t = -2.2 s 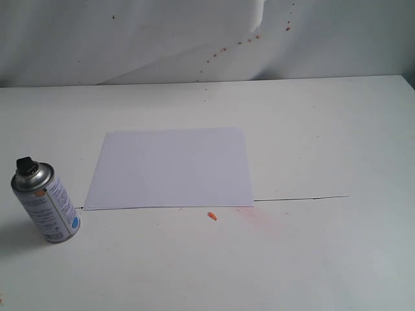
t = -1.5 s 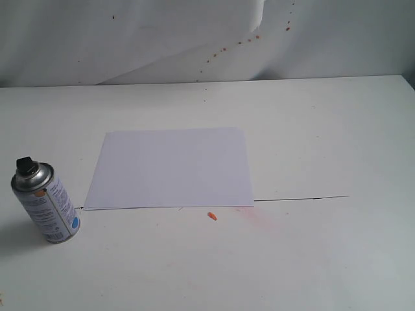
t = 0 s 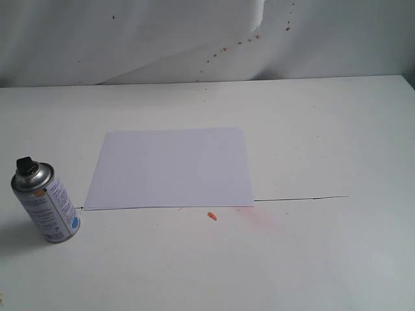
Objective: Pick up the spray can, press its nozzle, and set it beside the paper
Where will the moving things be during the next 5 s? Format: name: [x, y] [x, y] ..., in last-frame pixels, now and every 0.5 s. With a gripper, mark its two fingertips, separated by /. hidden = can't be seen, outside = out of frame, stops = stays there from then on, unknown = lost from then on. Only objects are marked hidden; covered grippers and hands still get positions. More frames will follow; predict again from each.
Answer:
robot's left gripper: outside outside outside [6, 179]/[6, 179] [7, 185]/[7, 185] [4, 188]/[4, 188] outside/[15, 189] outside/[38, 191] outside/[43, 200] outside/[53, 215] [3, 210]/[64, 222]

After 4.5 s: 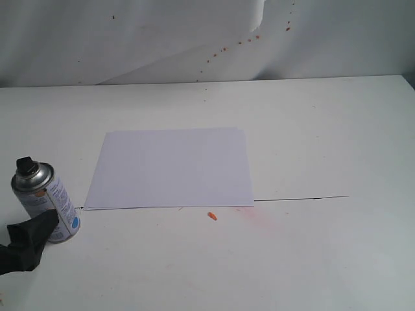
robot's left gripper: outside/[53, 215] [3, 210]/[64, 222] [2, 205]/[64, 215] [10, 209]/[70, 219] [20, 199]/[78, 209] [22, 194]/[79, 205] [19, 193]/[77, 203] [22, 195]/[79, 204] [21, 190]/[79, 199] [24, 202]/[81, 210] [26, 201]/[82, 209]

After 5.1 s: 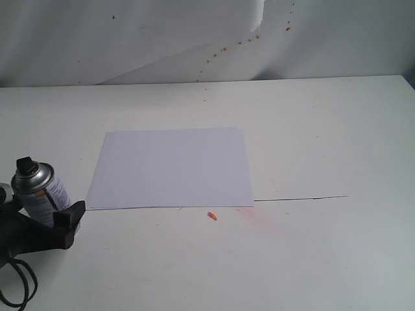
spray can with black nozzle: [47, 201] [47, 201] [47, 201] [48, 200] [49, 199] [50, 198] [50, 199] [39, 176] [60, 159] [89, 145] [113, 133]
robot's left gripper: [25, 199]/[81, 207] [20, 193]/[77, 199] [20, 193]/[77, 198] [22, 187]/[79, 192] [21, 184]/[78, 189] [45, 188]/[79, 194] [46, 189]/[80, 195] [28, 173]/[64, 178] [55, 145]/[86, 164] [85, 134]/[104, 162] [113, 122]/[119, 154]

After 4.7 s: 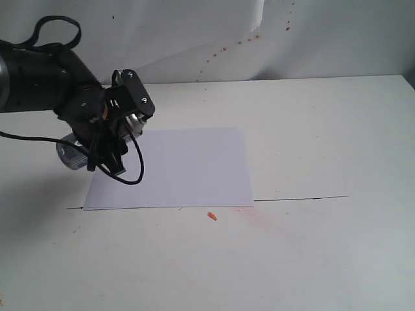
spray can with black nozzle: [101, 140] [121, 128] [125, 135] [126, 138] [126, 139] [126, 141] [126, 142] [126, 143] [123, 143] [123, 143] [126, 145]
robot's left gripper: [98, 127]/[113, 156] [124, 113]/[128, 144] [127, 125]/[129, 156] [127, 127]/[129, 158] [129, 130]/[131, 160] [129, 130]/[130, 161] [128, 130]/[130, 161] [127, 131]/[129, 162] [125, 133]/[126, 164] [124, 134]/[126, 165] [127, 139]/[129, 169]
robot's right gripper: outside outside outside outside outside outside [401, 83]/[401, 83] [314, 127]/[314, 127] [287, 103]/[287, 103] [243, 101]/[243, 101] [225, 112]/[225, 112]

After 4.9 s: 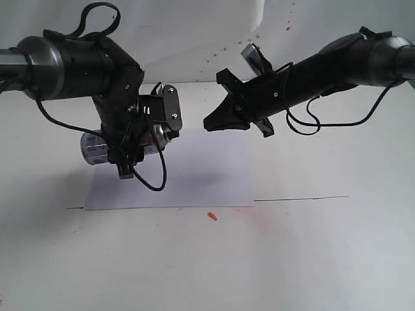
spray can with black nozzle: [126, 144] [128, 150] [129, 153] [128, 154] [127, 154] [127, 154] [129, 150] [130, 147] [125, 131] [106, 88] [86, 74]
robot's left gripper: [127, 133]/[129, 164] [128, 143]/[131, 173] [129, 144]/[132, 173] [130, 144]/[133, 174] [127, 145]/[131, 175] [126, 147]/[130, 176] [126, 147]/[130, 176] [128, 141]/[133, 170] [121, 127]/[137, 152] [99, 81]/[127, 94] [80, 70]/[113, 82]
robot's right gripper: [233, 110]/[233, 110] [216, 126]/[216, 126] [210, 124]/[210, 124] [209, 122]/[209, 122] [205, 124]/[205, 124] [204, 126]/[204, 126] [204, 126]/[204, 126] [225, 115]/[225, 115] [304, 93]/[304, 93] [374, 53]/[374, 53] outside

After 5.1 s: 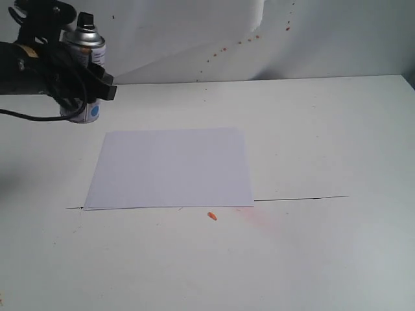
spray can with black nozzle: [82, 73] [47, 105] [61, 123] [57, 125] [53, 126] [62, 135] stops
robot's left gripper: [76, 70]/[109, 83] [38, 102]/[75, 105] [48, 111]/[82, 116] [45, 126]/[77, 128] [42, 114]/[73, 117] [54, 130]/[84, 133] [55, 131]/[84, 133] [46, 126]/[90, 123] [39, 106]/[85, 104] [16, 57]/[68, 56] [19, 6]/[19, 6]

